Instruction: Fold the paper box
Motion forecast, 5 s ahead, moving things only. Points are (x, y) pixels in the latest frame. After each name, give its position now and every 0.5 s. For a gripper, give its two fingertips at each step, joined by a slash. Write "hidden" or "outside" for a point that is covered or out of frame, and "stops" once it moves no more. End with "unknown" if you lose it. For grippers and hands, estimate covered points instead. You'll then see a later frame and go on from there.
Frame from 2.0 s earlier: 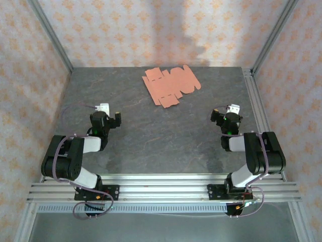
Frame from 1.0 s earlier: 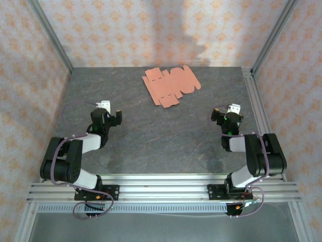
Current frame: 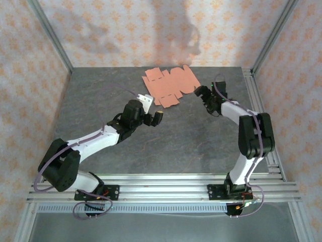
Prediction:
salmon pink paper box: (171, 85) (170, 85) (169, 85) (157, 94) (160, 105) (162, 108) (161, 109) (155, 115) (153, 117) (151, 119) (150, 119)
robot's left gripper: (144, 104)/(160, 112) (140, 105)/(157, 110) (137, 106)/(155, 111) (129, 106)/(146, 109) (127, 109)/(144, 111) (132, 102)/(148, 102) (139, 106)/(154, 105) (134, 121)/(149, 116) (132, 130)/(148, 126) (142, 100)/(157, 102) (146, 108)/(159, 109)
robot's right gripper: (197, 92)/(206, 104) (177, 99)/(180, 105) (175, 99)/(175, 99) (173, 104)/(174, 104) (181, 111)/(189, 111) (182, 105)/(196, 109) (182, 118)/(192, 124) (183, 120)/(187, 123) (180, 106)/(184, 109) (177, 107)/(185, 113) (171, 122)/(177, 130)

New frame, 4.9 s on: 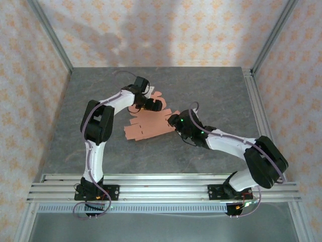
salmon pink paper box: (150, 118) (149, 123) (146, 128) (148, 127) (151, 124) (153, 122) (155, 121) (155, 123) (156, 126) (157, 127) (160, 126)
robot's left gripper: (147, 107)/(160, 108) (141, 114)/(154, 112) (137, 117)/(151, 113) (136, 120)/(149, 114) (129, 114)/(145, 110) (134, 111)/(148, 108) (137, 117)/(145, 114) (136, 128)/(143, 123) (135, 128)/(143, 123) (132, 122)/(144, 116) (128, 118)/(142, 111)
robot's right gripper: (171, 120)/(177, 127) (170, 126)/(174, 131) (170, 121)/(175, 129) (175, 130)/(176, 131) (178, 115)/(178, 115) (173, 101)/(182, 100) (178, 109)/(192, 111) (179, 112)/(186, 116) (177, 123)/(177, 123) (177, 118)/(177, 118) (181, 117)/(181, 117)

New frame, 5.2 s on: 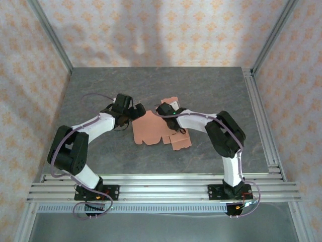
robot's left gripper: (127, 118)/(142, 111) (127, 119)/(142, 112) (127, 117)/(142, 110) (129, 119)/(143, 112) (132, 116)/(146, 110) (132, 116)/(146, 109) (138, 109)/(152, 106) (143, 111)/(153, 109) (149, 112)/(155, 110) (156, 115)/(162, 116) (155, 120)/(161, 121)

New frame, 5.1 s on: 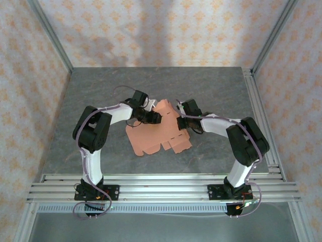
robot's left gripper: (156, 121)/(161, 121) (155, 119)/(163, 119) (157, 94)/(168, 93) (163, 97)/(171, 97) (166, 103)/(174, 103) (170, 110)/(176, 108) (172, 110)/(176, 108) (166, 109)/(175, 106) (143, 93)/(157, 88) (133, 106)/(148, 101) (132, 107)/(146, 101)

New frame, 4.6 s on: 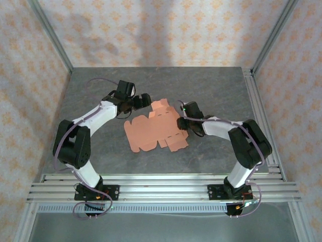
salmon pink paper box: (156, 128) (157, 126) (157, 126) (157, 127) (157, 127) (158, 124) (159, 122) (159, 121) (159, 122) stops
robot's left gripper: (134, 106)/(148, 101) (132, 107)/(147, 101) (131, 106)/(145, 101) (132, 106)/(146, 101) (131, 105)/(145, 99) (120, 108)/(133, 99) (119, 105)/(131, 96) (118, 103)/(131, 94) (129, 90)/(138, 87) (143, 94)/(149, 93) (144, 99)/(150, 99)
robot's right gripper: (180, 123)/(187, 121) (181, 122)/(182, 122) (180, 124)/(182, 124) (180, 123)/(181, 123) (181, 122)/(181, 122) (176, 112)/(176, 112) (174, 106)/(174, 106) (171, 108)/(171, 107) stops

